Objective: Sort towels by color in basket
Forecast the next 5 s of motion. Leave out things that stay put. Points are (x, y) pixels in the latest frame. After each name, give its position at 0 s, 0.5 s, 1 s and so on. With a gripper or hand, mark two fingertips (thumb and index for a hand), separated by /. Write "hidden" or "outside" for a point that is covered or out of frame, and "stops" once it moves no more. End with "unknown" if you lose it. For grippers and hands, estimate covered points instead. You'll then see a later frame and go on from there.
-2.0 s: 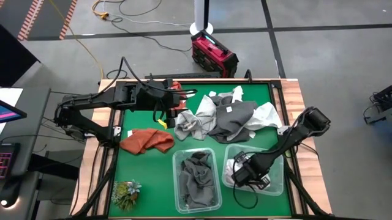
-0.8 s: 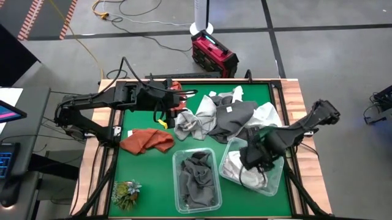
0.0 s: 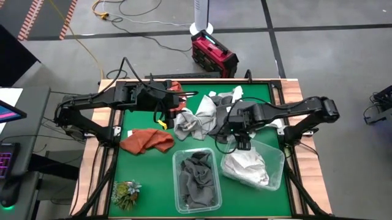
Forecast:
clear plastic bin for white towels: (252, 164) (257, 168) (259, 169) (252, 176) (253, 179) stops
white towel: (246, 166) (251, 169) (255, 171) (247, 178) (248, 181) stops
robot's left gripper: (186, 102)/(186, 110) (186, 102)/(186, 110) (186, 102)/(186, 110) (187, 101)/(187, 110) (187, 101)/(187, 110) (186, 107)/(185, 116) (182, 115)/(181, 122) (185, 113)/(185, 121) (186, 112)/(186, 120) (182, 112)/(182, 119) (180, 112)/(179, 119)
robot's right gripper: (238, 141)/(238, 132) (239, 146)/(238, 143) (233, 156)/(232, 152) (228, 157)/(229, 154) (229, 162)/(229, 158) (232, 147)/(230, 138) (233, 117)/(234, 108) (228, 108)/(230, 100) (224, 106)/(226, 99) (242, 108)/(244, 101) (260, 120)/(262, 114)

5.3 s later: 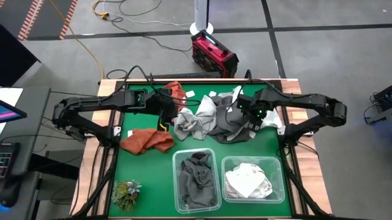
white towel: (260, 116) (256, 120) (246, 132) (249, 153) (273, 174) (244, 170) (239, 174) (249, 179) (248, 178) (244, 177) (245, 178)
dark gray towel: (232, 120) (231, 121) (228, 122) (224, 126) stops
robot's left gripper: (179, 108)/(178, 116) (195, 105)/(195, 113) (202, 110)/(202, 120) (202, 118)/(201, 128) (201, 114)/(201, 123) (201, 115)/(201, 124) (198, 114)/(199, 123) (198, 115)/(198, 124) (198, 118)/(198, 127) (199, 123)/(199, 132) (198, 122)/(198, 131)
robot's right gripper: (256, 122)/(259, 117) (254, 126)/(254, 126) (245, 131)/(245, 131) (272, 140)/(271, 140) (298, 162)/(298, 161) (233, 140)/(233, 139) (259, 170)/(259, 170) (285, 208)/(285, 208) (266, 184)/(266, 183) (246, 179)/(246, 179) (251, 177)/(251, 177)

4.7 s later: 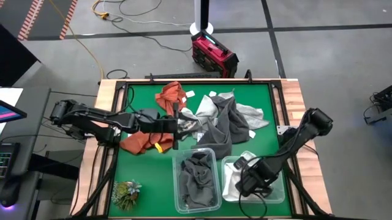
robot's right gripper: (249, 179)/(248, 179) (250, 176)/(250, 176) (248, 179)/(248, 179) (247, 180)/(246, 180) (250, 182)/(244, 178) (253, 179)/(245, 169) (256, 170)/(250, 158) (249, 159)/(246, 146) (250, 158)/(250, 158) (247, 177)/(247, 177) (251, 176)/(250, 175)

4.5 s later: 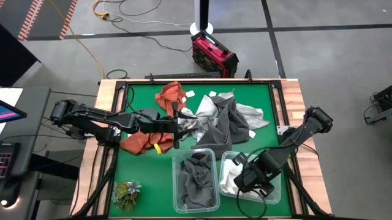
clear plastic bin for white towels: (250, 177) (250, 176) (250, 174) (250, 174) (250, 174) (251, 174) (256, 179) (261, 183) stops
white towel: (246, 180) (246, 178) (246, 177) (246, 177) (246, 177) (247, 177) (252, 181) (257, 185) stops
white towel: (244, 177) (244, 176) (243, 174) (243, 174) (243, 174) (244, 175) (249, 179) (254, 184) stops
robot's left gripper: (198, 120)/(198, 128) (198, 120)/(198, 128) (198, 119)/(198, 128) (198, 119)/(198, 128) (198, 120)/(198, 128) (198, 120)/(198, 128) (198, 119)/(198, 128) (198, 120)/(198, 128) (196, 119)/(196, 128) (187, 118)/(187, 127) (187, 118)/(187, 127)
robot's right gripper: (247, 177)/(247, 177) (251, 176)/(250, 175) (256, 178)/(251, 169) (250, 161)/(246, 150) (239, 153)/(239, 142) (241, 158)/(240, 155) (241, 166)/(240, 162) (246, 164)/(246, 158) (229, 147)/(228, 138) (225, 148)/(222, 140) (226, 144)/(225, 142)

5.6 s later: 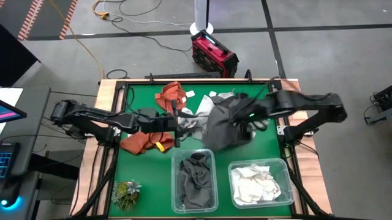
dark gray towel: (225, 123) (225, 120) (225, 121) (225, 126) (221, 128) (202, 133) (176, 158) (191, 148) (197, 155) (197, 170) (197, 171)
robot's left gripper: (198, 118)/(199, 127) (214, 107)/(217, 120) (227, 104)/(228, 119) (229, 119)/(229, 120) (221, 122)/(221, 122) (197, 132)/(196, 133) (178, 147)/(177, 148) (204, 118)/(204, 119) (203, 165)/(202, 166) (185, 175)/(185, 176) (187, 175)/(186, 176)
robot's right gripper: (227, 120)/(227, 119) (219, 109)/(219, 109) (216, 114)/(216, 113) (226, 113)/(226, 110) (242, 119)/(241, 101) (262, 103)/(264, 89) (252, 105)/(256, 92) (247, 108)/(251, 95) stops

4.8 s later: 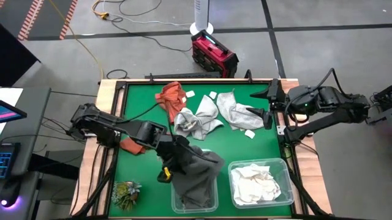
dark gray towel: (195, 182) (195, 182) (195, 182) (195, 182) (188, 186) (188, 186) (188, 186) (191, 185) (194, 183) (197, 181) (197, 181)
black computer mouse: (10, 193) (10, 193) (10, 193) (10, 193) (10, 193) (10, 193) (10, 193) (9, 204) (9, 213) (8, 212) (7, 208)
human hand: outside outside outside outside outside (0, 216)/(2, 205) (0, 197)/(7, 185) (0, 209)/(5, 199) (0, 219)/(3, 209) (0, 218)/(3, 208) (0, 216)/(2, 205)
robot's left gripper: (185, 173)/(185, 174) (193, 173)/(193, 174) (193, 172)/(193, 173) (193, 170)/(193, 171) (189, 177)/(188, 180) (194, 174)/(190, 181) (188, 194)/(183, 200) (188, 185)/(184, 190) (200, 177)/(198, 184) (198, 179)/(194, 187) (201, 170)/(194, 181)

